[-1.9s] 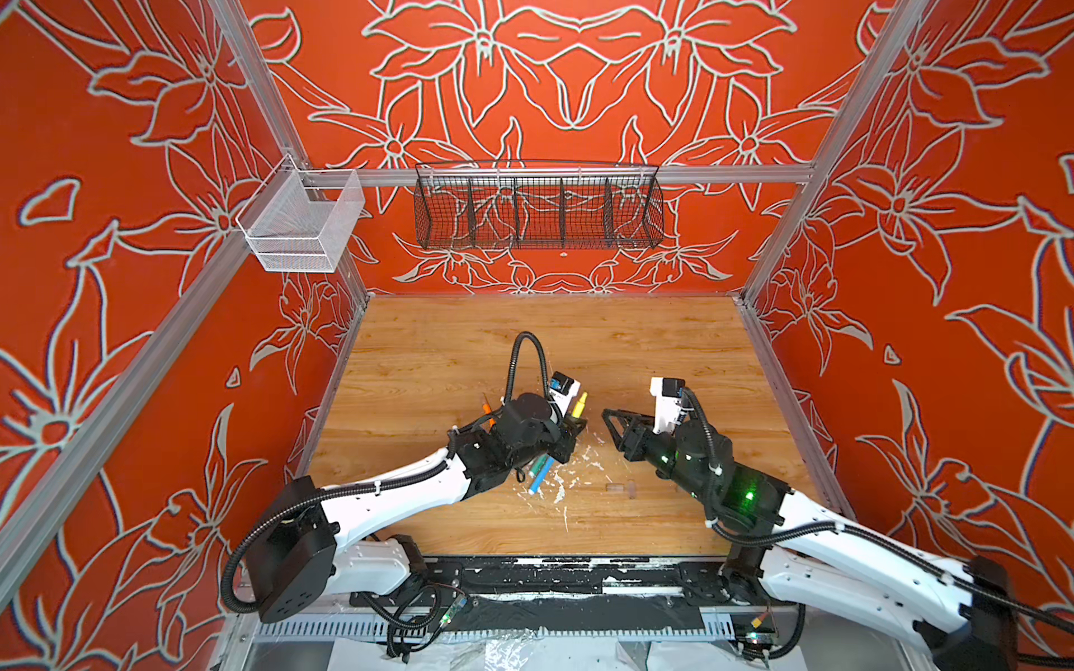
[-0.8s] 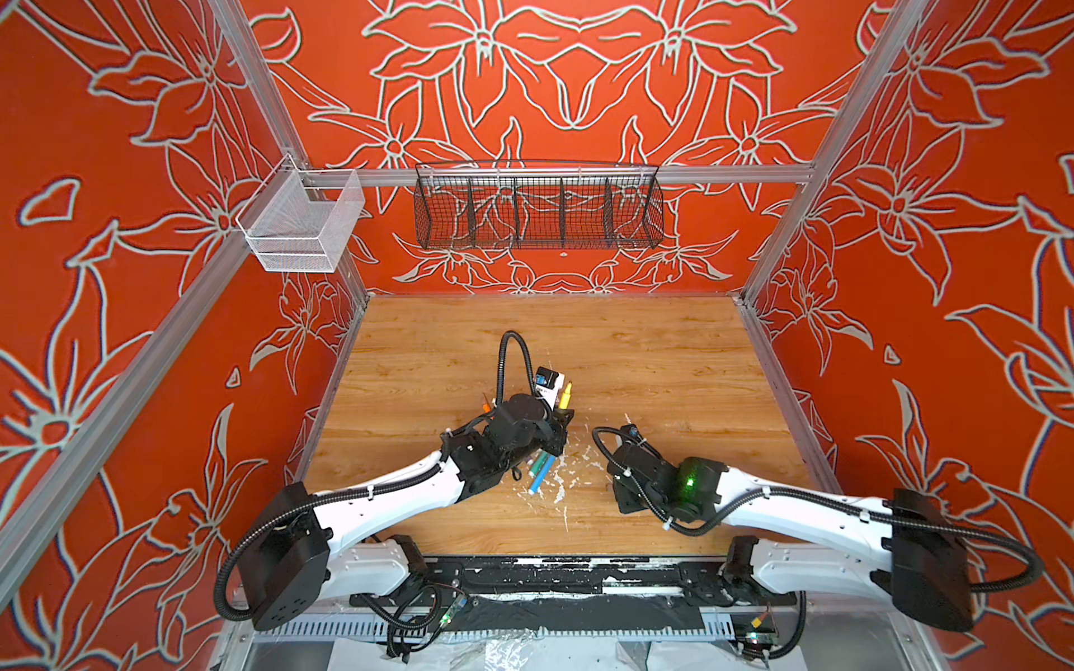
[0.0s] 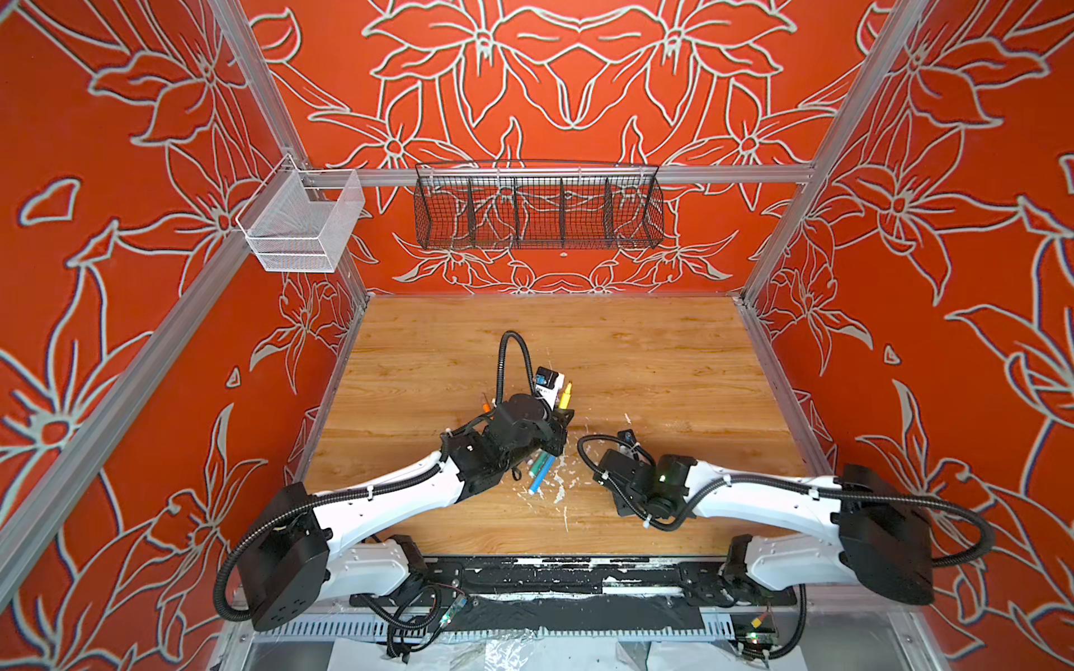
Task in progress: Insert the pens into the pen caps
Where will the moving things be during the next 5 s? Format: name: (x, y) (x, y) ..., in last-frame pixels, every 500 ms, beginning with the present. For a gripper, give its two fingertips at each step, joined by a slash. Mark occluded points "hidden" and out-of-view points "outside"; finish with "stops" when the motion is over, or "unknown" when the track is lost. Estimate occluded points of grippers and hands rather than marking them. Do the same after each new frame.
yellow pen: (562, 408) (562, 408) (562, 408) (563, 408) (566, 410) (574, 415) (585, 423) (586, 425) (583, 422) (580, 424) (576, 427)
clear pen cap: hidden hidden hidden hidden hidden (626, 403) (610, 388) (598, 376) (595, 384) (590, 394) (586, 399)
robot's left gripper: (566, 409)/(571, 412) (566, 409)/(571, 412) (566, 410)/(571, 412) (566, 410)/(571, 412) (568, 411)/(572, 413) (579, 420)/(584, 423) (594, 428)/(598, 431) (595, 431)/(599, 434) (590, 426)/(594, 430) (586, 425)/(590, 428) (580, 434)/(584, 437)
robot's right gripper: (624, 492)/(639, 488) (616, 487)/(636, 483) (620, 487)/(637, 484) (625, 486)/(635, 485) (632, 488)/(639, 487) (629, 425)/(635, 425) (606, 379)/(611, 379) (596, 370)/(601, 370) (593, 380)/(597, 381) (587, 389)/(592, 390) (581, 403)/(585, 404)

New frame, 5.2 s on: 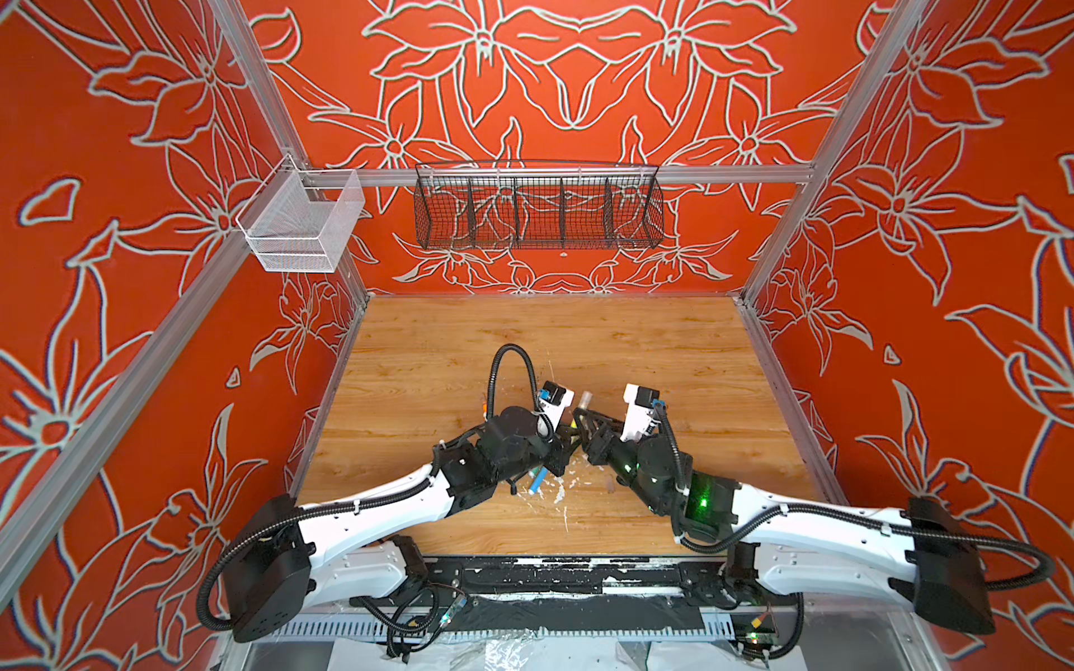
yellow pen: (574, 428) (576, 423) (576, 425) (577, 428) (576, 432) (571, 437) (568, 428) (568, 425) (525, 415) hidden hidden
clear pen cap: (584, 401) (587, 396) (588, 398) (589, 401) (587, 405) (582, 410) (579, 401) (580, 399) (529, 391) hidden hidden
robot's left gripper: (581, 430)/(586, 433) (585, 426)/(590, 429) (590, 429)/(594, 433) (591, 430)/(595, 434) (581, 429)/(586, 433) (581, 437)/(584, 441) (580, 421)/(583, 424) (578, 413)/(582, 417) (527, 385)/(532, 386) (458, 431)/(463, 429) (458, 448)/(462, 445)
robot's right gripper: (575, 411)/(585, 412) (599, 401)/(613, 401) (590, 381)/(602, 381) (580, 386)/(584, 387) (572, 392)/(577, 392) (566, 399)/(569, 398) (566, 386)/(568, 384) (563, 385)/(565, 383) (579, 420)/(598, 408) (644, 392)/(679, 391) (674, 399)/(706, 405)

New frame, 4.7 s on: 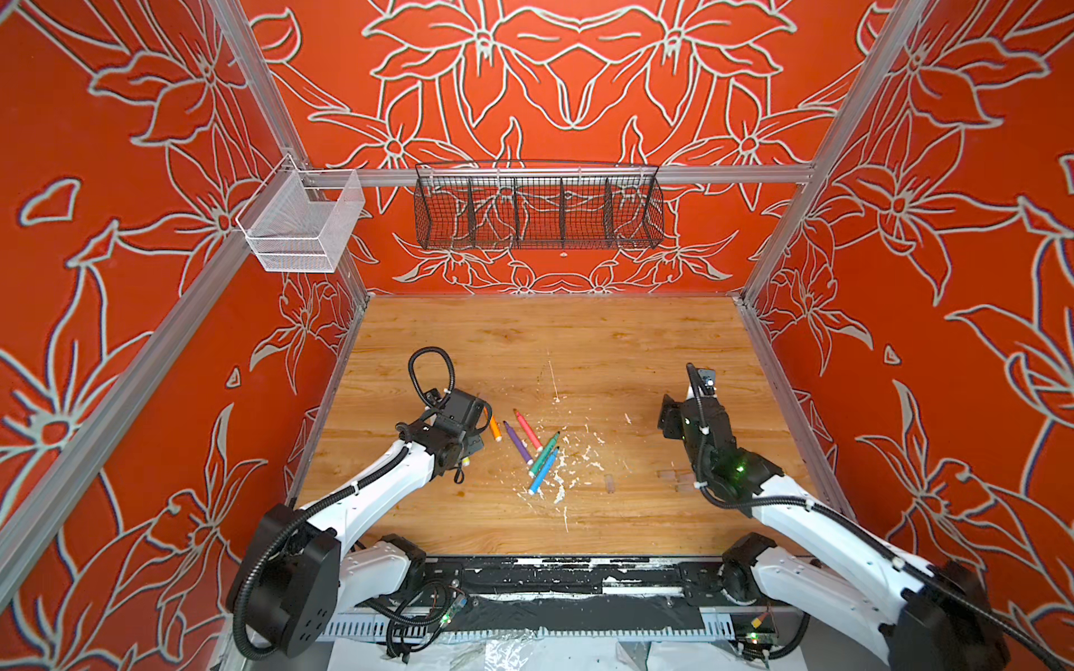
robot's left gripper: (456, 441)/(461, 439) (462, 448)/(467, 445) (475, 444)/(479, 441) (476, 426)/(481, 424) (478, 424)/(485, 420) (466, 414)/(475, 410) (518, 408)/(528, 407) (553, 449)/(559, 452) (537, 473)/(544, 477) (543, 473)/(550, 478) (547, 472)/(550, 474)

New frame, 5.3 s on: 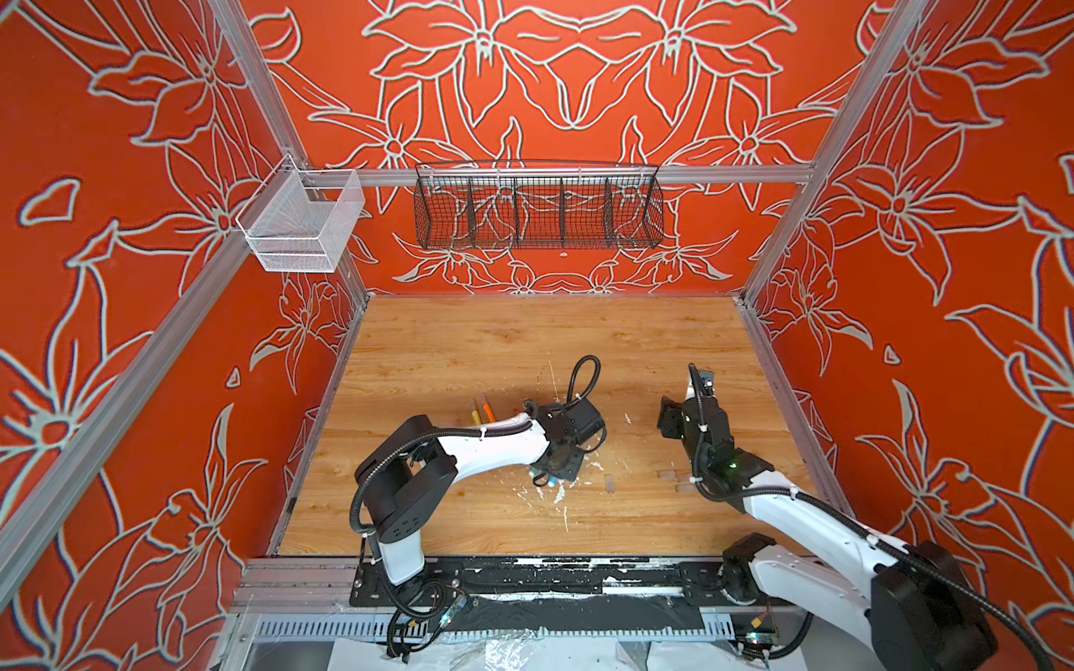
blue pen: (562, 466) (567, 424) (586, 426) (592, 433) (594, 437) (593, 437) (592, 435) (592, 433) (592, 433) (563, 417) (554, 416)
robot's left gripper: (557, 463)/(561, 465) (564, 434)/(568, 436) (581, 435)/(584, 436) (589, 439)/(593, 441) (591, 441)/(594, 443) (590, 438)/(594, 441) (588, 437)/(597, 443) (590, 440)/(595, 444) (592, 442)/(596, 445) (565, 421)/(569, 423) (555, 422)/(560, 423)
robot's right gripper: (664, 398)/(694, 402) (665, 397)/(697, 402) (620, 410)/(642, 410) (600, 410)/(616, 410) (588, 409)/(602, 409) (586, 412)/(590, 412) (582, 416)/(585, 416) (582, 416)/(585, 417) (584, 417)/(587, 417) (623, 429)/(638, 430) (611, 466)/(634, 462)

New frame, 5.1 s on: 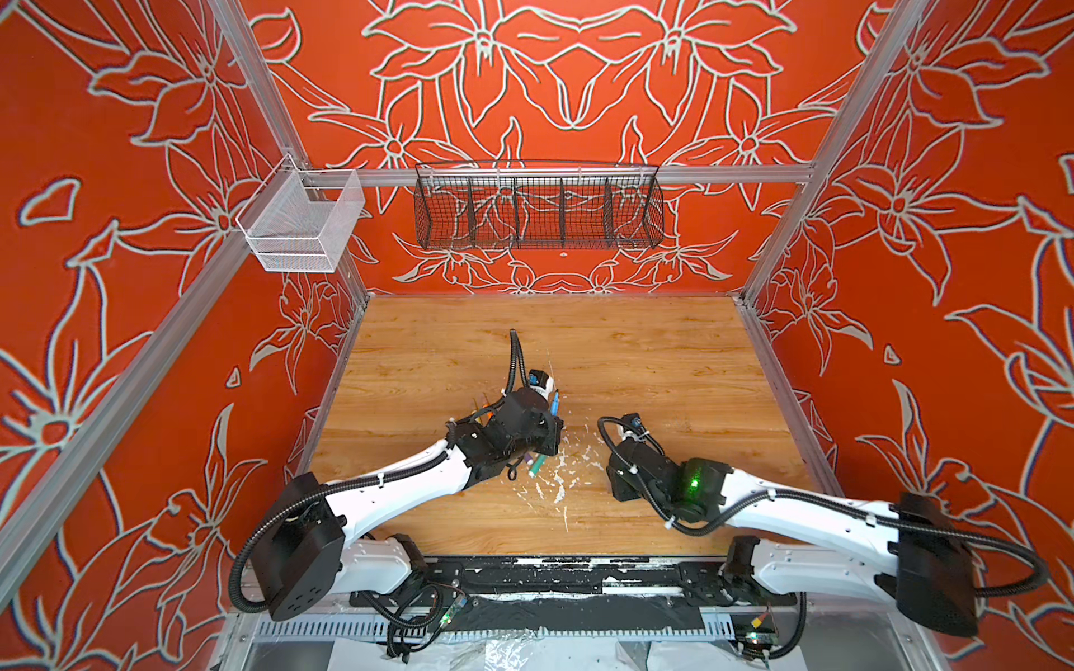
blue pen: (554, 416) (554, 416) (554, 416) (554, 416) (555, 416) (557, 421) (564, 428) stops
robot's left gripper: (555, 422)/(560, 423) (554, 422)/(559, 423) (554, 422)/(559, 423) (554, 422)/(559, 423) (555, 423)/(560, 424) (561, 430)/(566, 432) (571, 435)/(575, 437) (579, 444)/(583, 446) stops
robot's right gripper: (608, 470)/(631, 465) (598, 475)/(619, 470) (603, 486)/(620, 481) (601, 486)/(614, 483) (600, 483)/(607, 482) (610, 476)/(617, 475) (617, 423)/(624, 423) (590, 394)/(595, 393) (577, 387)/(582, 386) stops

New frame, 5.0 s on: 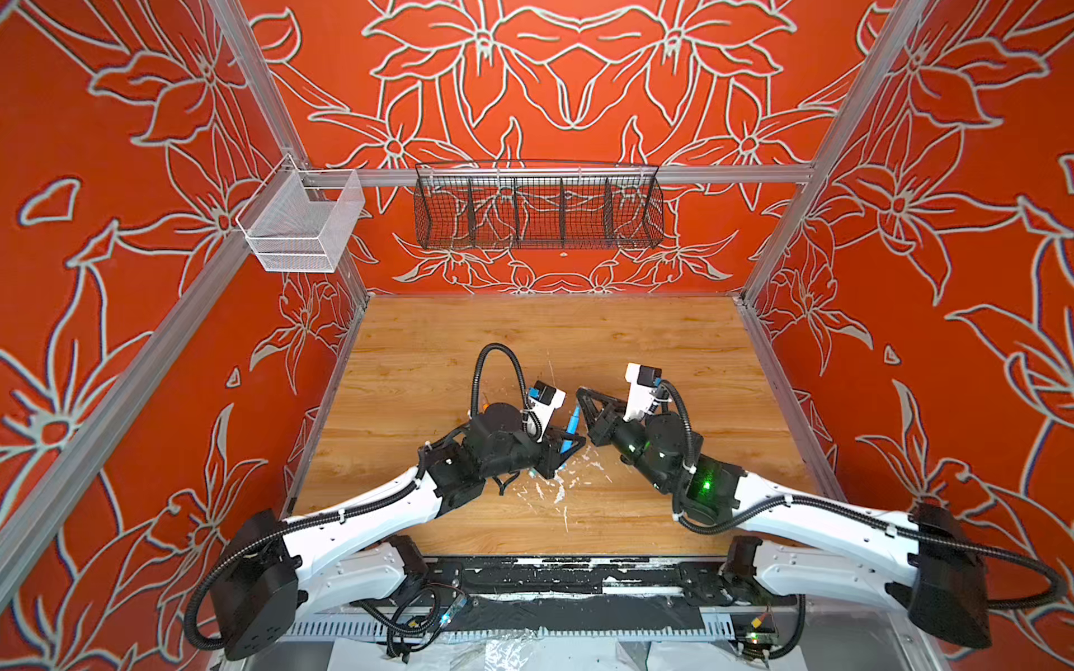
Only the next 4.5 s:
robot's left gripper: (580, 439)/(583, 441) (576, 441)/(579, 444) (573, 444)/(577, 447) (573, 438)/(577, 441) (580, 442)/(583, 445) (584, 447)/(587, 450) (584, 446)/(587, 449) (577, 444)/(581, 448) (564, 425)/(568, 428) (566, 417)/(569, 420)
robot's right gripper: (579, 391)/(583, 391) (570, 405)/(575, 406) (568, 410)/(574, 411) (579, 418)/(593, 418) (597, 390)/(613, 390) (574, 390)/(584, 388) (572, 392)/(578, 391) (567, 399)/(571, 399) (559, 388)/(564, 388) (559, 378)/(564, 378)

